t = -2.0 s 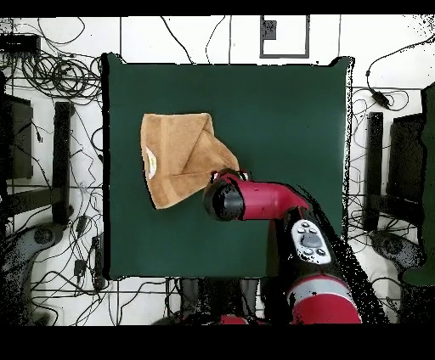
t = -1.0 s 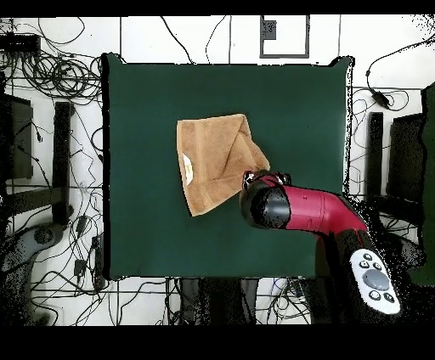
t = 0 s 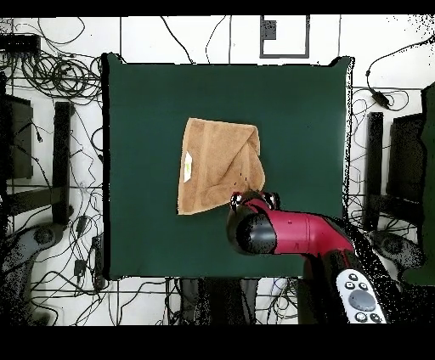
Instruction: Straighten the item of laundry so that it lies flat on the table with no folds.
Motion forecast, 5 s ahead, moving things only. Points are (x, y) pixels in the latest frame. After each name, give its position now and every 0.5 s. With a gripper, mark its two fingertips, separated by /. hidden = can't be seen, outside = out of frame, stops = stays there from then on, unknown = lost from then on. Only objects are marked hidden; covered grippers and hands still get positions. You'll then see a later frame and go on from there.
gripper: (254, 190)/(254, 190) (251, 194)/(251, 194) (250, 195)/(250, 195) (248, 197)/(254, 197) (242, 197)/(256, 198) (241, 198)/(255, 197) (245, 194)/(260, 195) (250, 201)/(265, 202) (239, 188)/(254, 189) (225, 171)/(241, 170) (218, 162)/(232, 161)

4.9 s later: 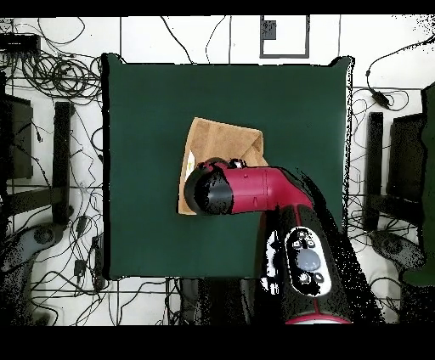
gripper: (219, 163)/(233, 162) (208, 156)/(223, 154) (198, 149)/(211, 146) (195, 140)/(208, 138) (196, 132)/(209, 130) (196, 131)/(209, 129) (195, 129)/(208, 127) (196, 124)/(209, 122) (202, 119)/(203, 119) stops

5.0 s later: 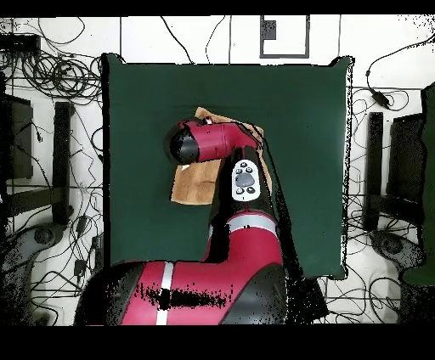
tan towel: (222, 162) (218, 157) (209, 148) (204, 145) (202, 145) (198, 146) (193, 146) stops
gripper: (202, 118)/(202, 118) (187, 116)/(187, 116) (163, 112)/(163, 112) (151, 112)/(151, 112) (154, 112)/(154, 112) (145, 118)/(145, 118) (138, 123)/(138, 123) (136, 124)/(136, 124) (137, 124)/(137, 124) (130, 124)/(143, 124) (127, 125)/(141, 125)

